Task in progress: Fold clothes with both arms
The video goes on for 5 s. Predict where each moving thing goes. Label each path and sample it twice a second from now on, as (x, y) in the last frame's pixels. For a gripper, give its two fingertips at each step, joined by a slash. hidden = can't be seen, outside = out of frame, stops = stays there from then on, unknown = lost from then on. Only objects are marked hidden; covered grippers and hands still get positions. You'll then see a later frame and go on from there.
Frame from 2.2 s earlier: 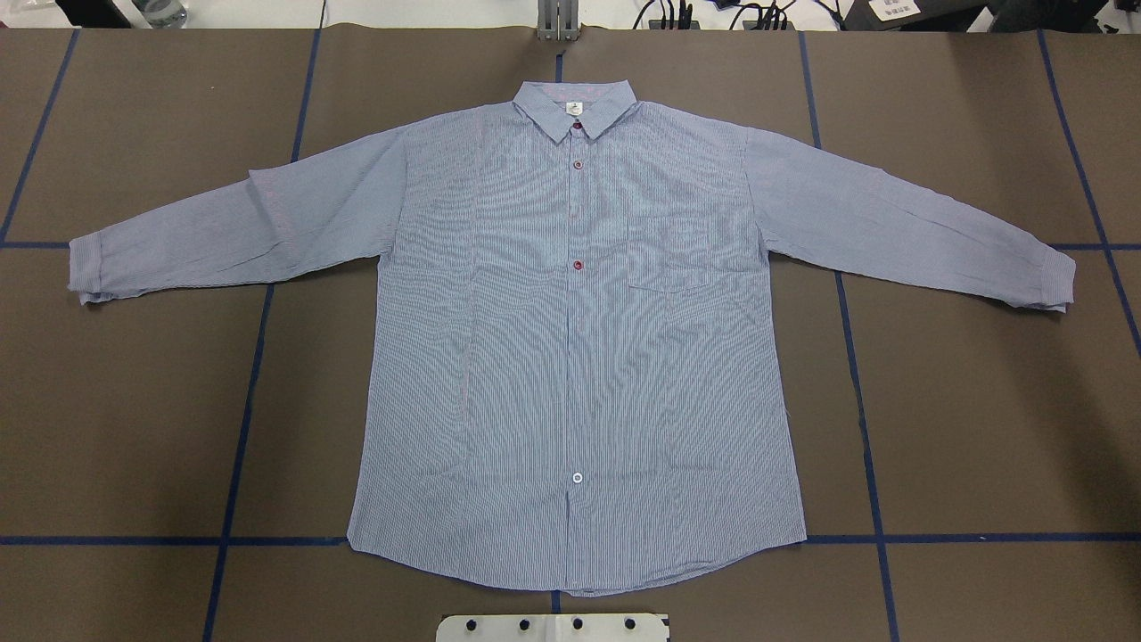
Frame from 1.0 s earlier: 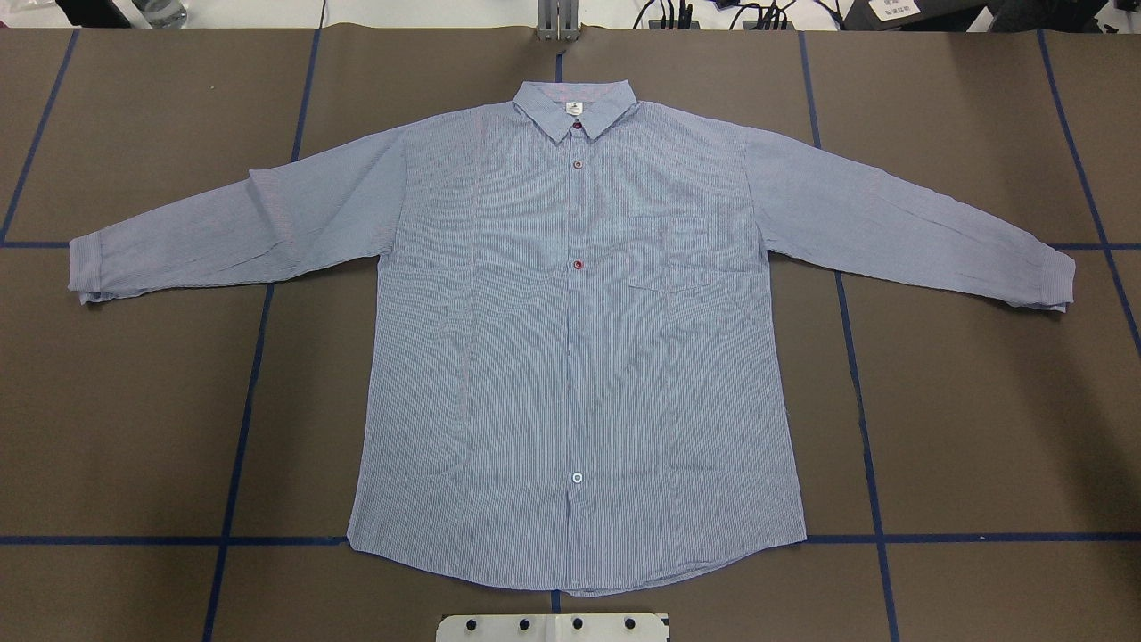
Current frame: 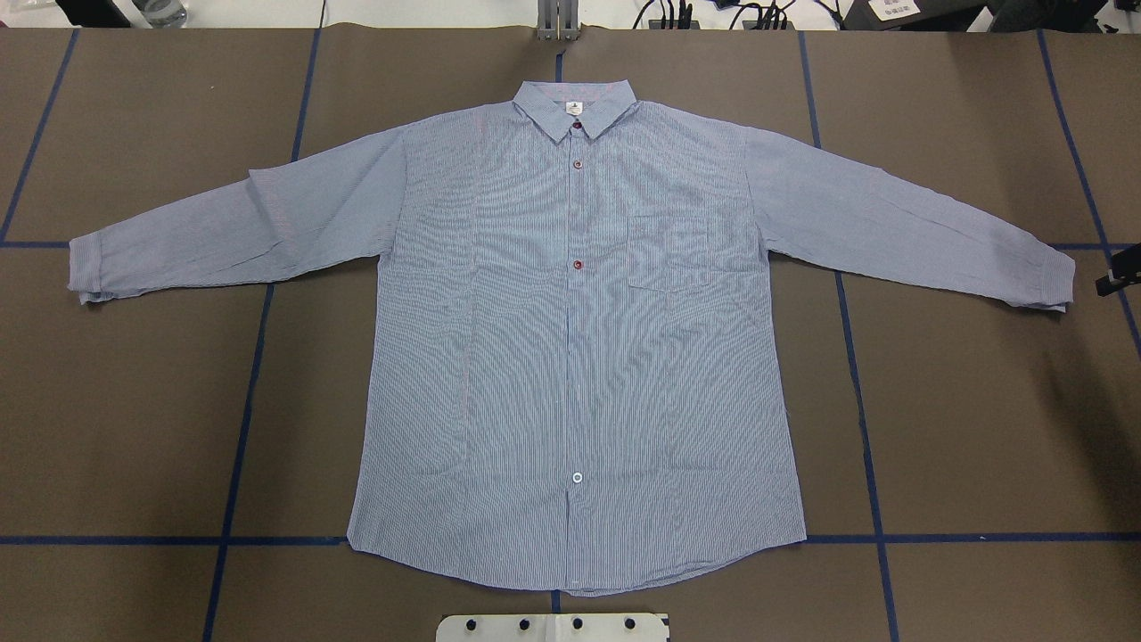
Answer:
blue striped shirt: (574, 326) (574, 326) (574, 326) (574, 326) (574, 326) (574, 326) (571, 326) (560, 328) (549, 330) (538, 334) (537, 335)
robot's right gripper: (1099, 290)/outside (1056, 288)/(1112, 307) (1040, 276)/(1094, 301) (1029, 280)/(1081, 306) (1026, 285)/(1070, 307) (1032, 288)/(1046, 295) (1014, 256)/(1018, 258) (895, 188)/(899, 189) (738, 159)/(743, 161) (597, 154)/(601, 157) (534, 152)/(538, 154)

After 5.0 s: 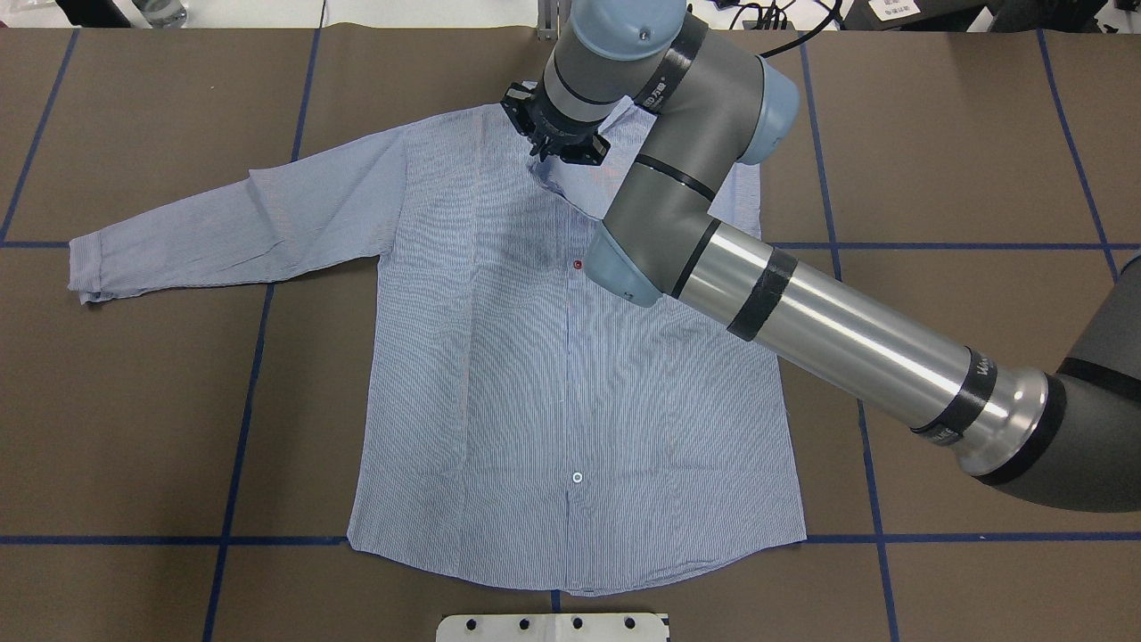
robot's left gripper: outside outside outside outside outside/(1, 186) (32, 246)/(82, 243) (64, 281)/(112, 277) (68, 288)/(109, 283) (74, 287)/(104, 284) (90, 286)/(90, 285) (129, 243)/(130, 243)
robot's right gripper: (537, 152)/(541, 155) (517, 152)/(522, 155) (498, 147)/(527, 165) (486, 130)/(539, 174) (608, 146)/(657, 193) (677, 172)/(730, 214) (690, 179)/(743, 220) (690, 182)/(744, 223) (687, 180)/(741, 221) (684, 177)/(737, 219) (695, 171)/(749, 213)

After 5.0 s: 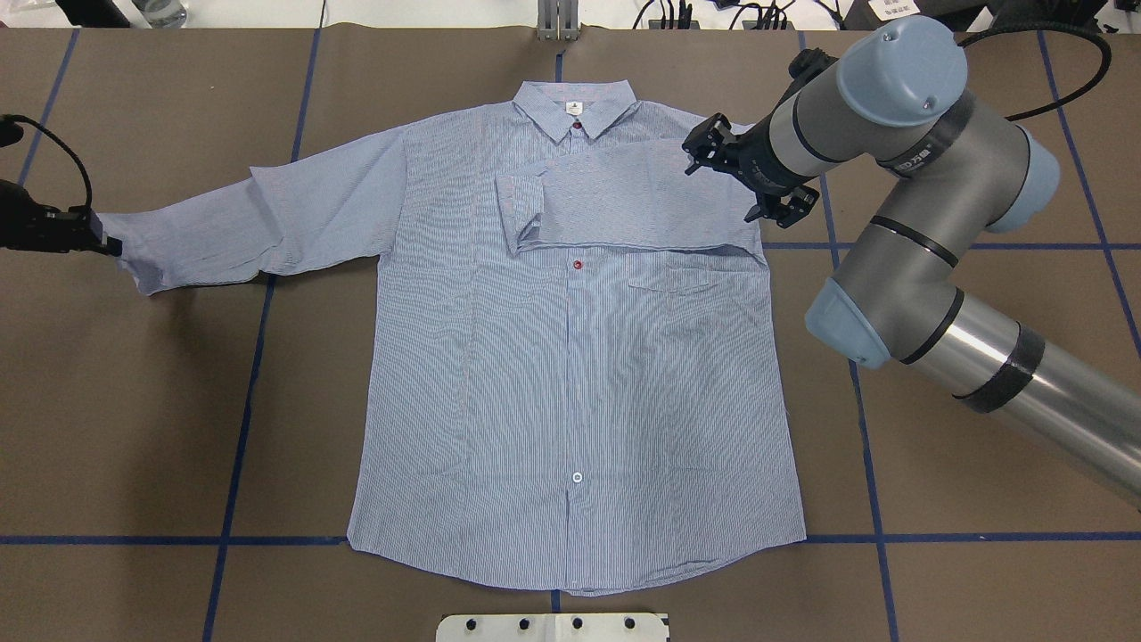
blue striped shirt: (544, 335) (558, 340) (570, 346) (574, 349) stops
robot's left gripper: (122, 250)/(122, 250) (242, 136)/(243, 136) (421, 155)/(421, 154) (559, 185)/(559, 184) (612, 170)/(613, 169) (643, 198)/(643, 197) (663, 211)/(666, 207) (664, 226)/(715, 177) (575, 270)/(632, 220) (474, 281)/(537, 237) (456, 265)/(518, 220)
robot's right gripper: (693, 171)/(747, 214) (752, 152)/(806, 194) (833, 140)/(890, 180) (862, 140)/(920, 179) (863, 138)/(922, 178) (866, 138)/(924, 178) (871, 142)/(929, 182) (878, 152)/(936, 192) (846, 232)/(906, 273) (786, 378)/(841, 421) (781, 462)/(825, 504)

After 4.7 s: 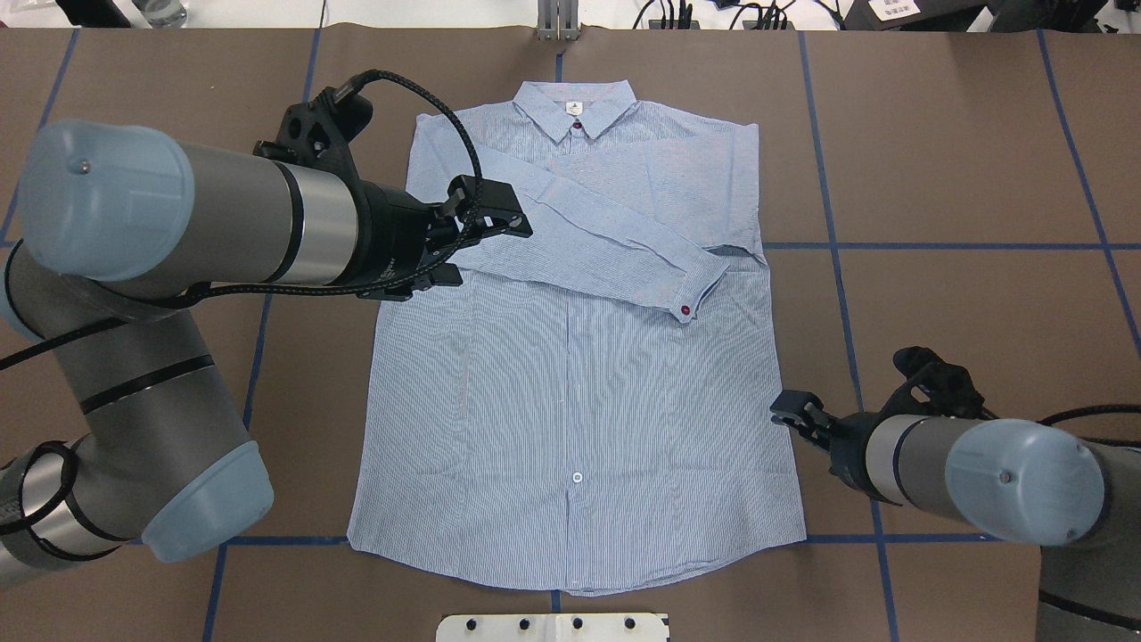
robot's left gripper: (462, 272)/(525, 227) (452, 267)/(514, 222) (449, 270)/(512, 228) (450, 272)/(513, 230) (451, 272)/(513, 230) (450, 318)/(513, 279) (355, 470)/(416, 440) (323, 523)/(376, 496) (339, 542)/(384, 519) (341, 543)/(382, 522) (349, 538)/(372, 527)
robot's right gripper: (779, 417)/(832, 463) (779, 480)/(822, 520) (777, 497)/(819, 535) (772, 509)/(812, 544) (785, 521)/(794, 530) stops

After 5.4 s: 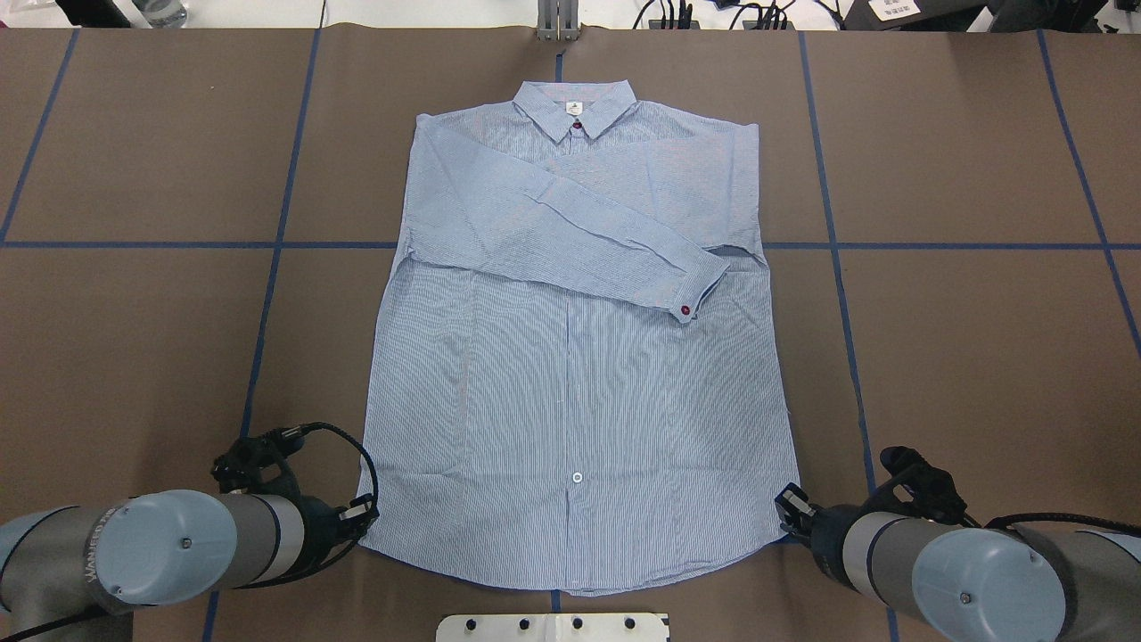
blue striped shirt: (578, 355) (574, 357) (565, 368) (568, 369) (570, 349) (568, 309) (565, 268) (567, 255) (563, 241) (568, 231) (573, 226)
robot's left gripper: (361, 528)/(362, 528) (343, 523)/(345, 523) (325, 529)/(326, 529) (334, 528)/(335, 527) (330, 436)/(331, 436) (328, 329)/(329, 329) (320, 288)/(321, 287) (340, 232)/(341, 232) (341, 189)/(342, 189) (364, 161)/(365, 161) (385, 132)/(386, 131)
robot's right gripper: (787, 523)/(788, 524) (781, 525)/(782, 526) (775, 545)/(776, 546) (794, 540)/(795, 541) (804, 488)/(805, 489) (780, 428)/(781, 429) (795, 368)/(796, 369) (788, 301)/(789, 302) (781, 249)/(781, 250) (780, 206)/(781, 207) (782, 171)/(783, 172)

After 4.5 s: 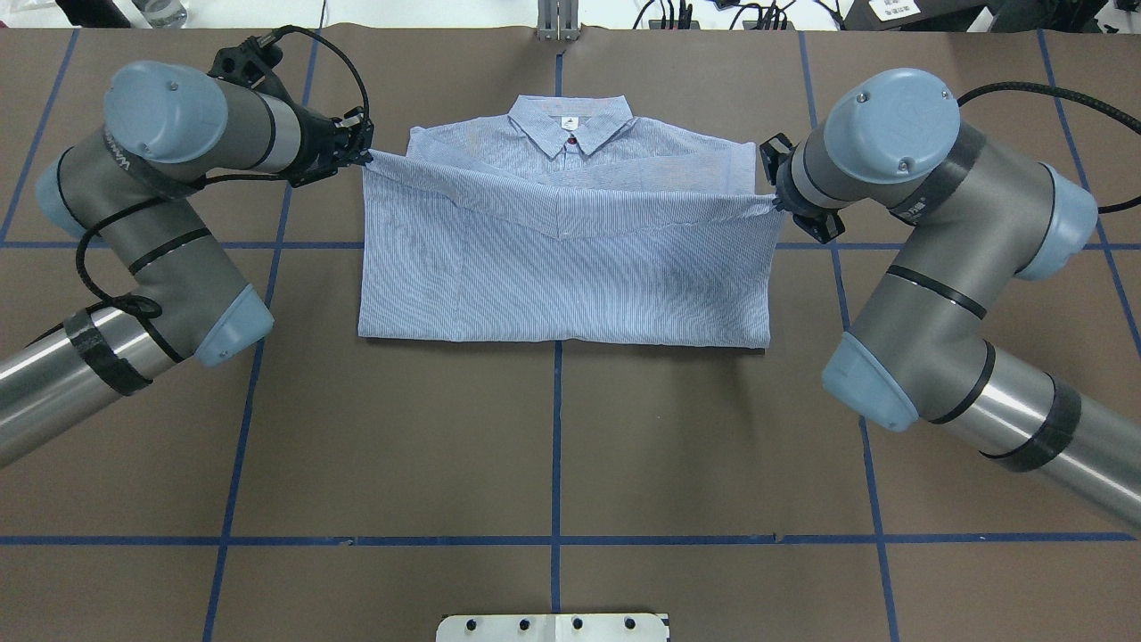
blue striped shirt: (569, 230) (574, 225) (572, 216) stops
robot's left gripper: (366, 158)/(367, 158) (387, 130)/(388, 129) (397, 98)/(398, 98) (394, 95)/(394, 94) (392, 97)/(393, 96) (392, 96)/(393, 96) (392, 100)/(398, 96) (380, 104)/(410, 80) (375, 106)/(406, 82) stops
robot's right gripper: (780, 202)/(781, 203) (782, 169)/(783, 170) (785, 151)/(786, 152) (777, 144)/(777, 145) (773, 144)/(773, 145) (764, 142)/(765, 142) (755, 145)/(763, 154) (735, 154)/(770, 196) (741, 249)/(785, 294) (735, 272)/(778, 314) (737, 291)/(752, 308)

